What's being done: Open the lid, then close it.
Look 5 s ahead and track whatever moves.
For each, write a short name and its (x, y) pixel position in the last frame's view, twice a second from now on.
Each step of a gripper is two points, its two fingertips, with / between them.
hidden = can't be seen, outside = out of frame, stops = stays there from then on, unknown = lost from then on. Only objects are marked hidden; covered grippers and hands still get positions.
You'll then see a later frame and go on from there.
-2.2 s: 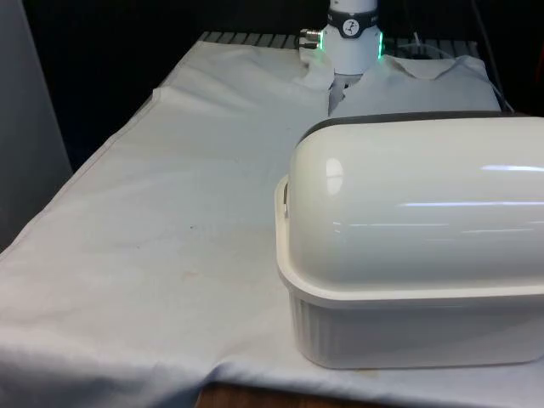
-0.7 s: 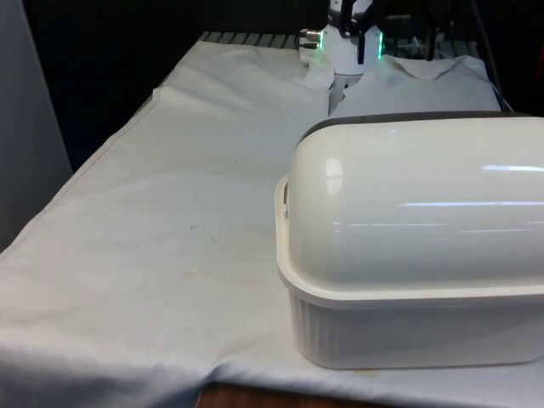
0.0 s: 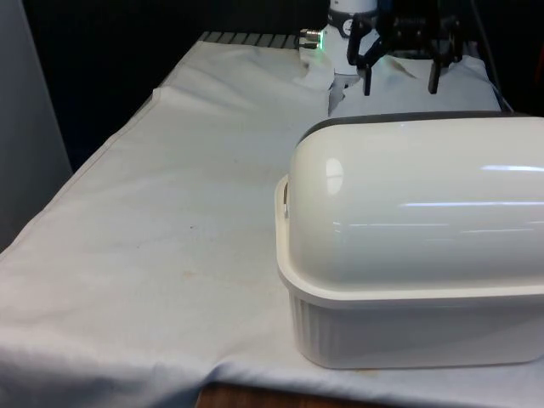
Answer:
translucent gray lid with copper handle: (415, 151) (415, 151) (415, 151) (415, 151) (415, 151) (415, 151) (415, 151) (416, 153) (419, 156) (424, 161) (429, 166)
black two-finger gripper: (367, 94)/(433, 93) (371, 118)/(436, 116) (364, 133)/(431, 131) (351, 141)/(417, 140) (360, 143)/(407, 142) (378, 146)/(407, 145) (397, 149)/(407, 149) (401, 151)/(408, 151) (404, 143)/(411, 143) (408, 129)/(415, 129) (416, 120)/(423, 120)

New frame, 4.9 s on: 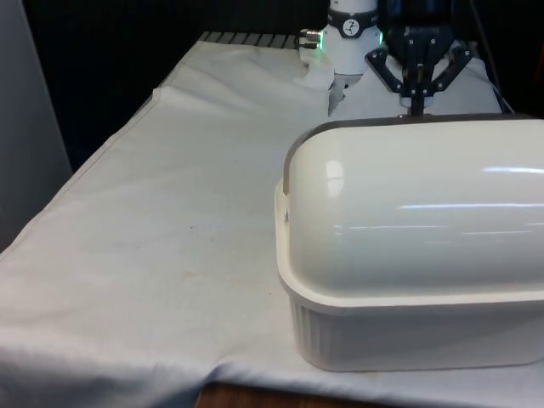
translucent gray lid with copper handle: (428, 164) (434, 172) (437, 180) stops
black two-finger gripper: (414, 122)/(421, 122) (426, 112)/(433, 112) (436, 110)/(444, 110) (446, 91)/(455, 90) (446, 72)/(471, 71) (438, 53)/(491, 52) (431, 34)/(511, 32) (436, 34)/(517, 33) (450, 46)/(514, 47) (462, 59)/(508, 60) (468, 73)/(496, 74)

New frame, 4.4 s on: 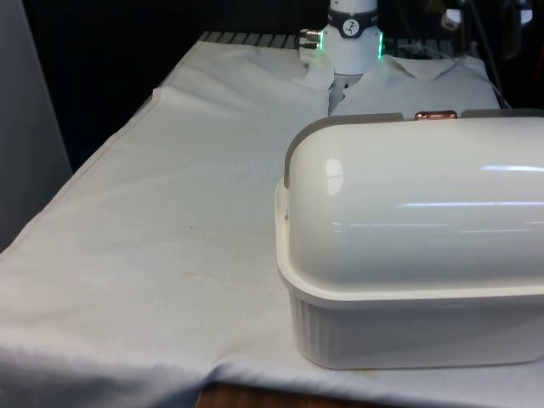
translucent gray lid with copper handle: (438, 183) (438, 183) (438, 183) (438, 183) (438, 183) (438, 183) (437, 181) (436, 177) (433, 170) (429, 163) (424, 157)
black two-finger gripper: (461, 56)/(511, 58) (467, 70)/(499, 71) (473, 85)/(486, 84) (471, 96)/(480, 95) (467, 106)/(475, 106) (463, 115)/(471, 115) (457, 119)/(466, 119) (449, 119)/(457, 119) (439, 118)/(446, 118) (429, 118)/(436, 118) (423, 121)/(430, 121)

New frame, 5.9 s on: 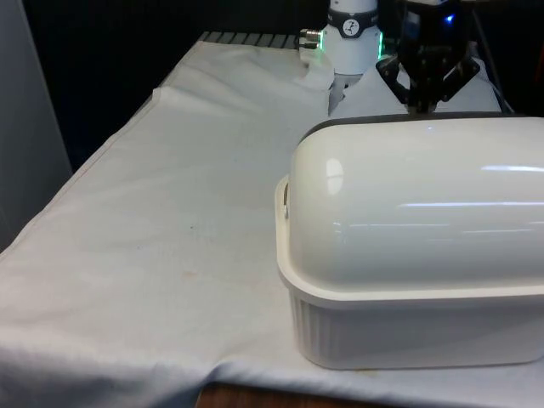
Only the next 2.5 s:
black two-finger gripper: (416, 133)/(423, 133) (410, 110)/(417, 110) (405, 91)/(411, 91) (404, 83)/(410, 83) (394, 82)/(419, 80) (381, 78)/(434, 73)

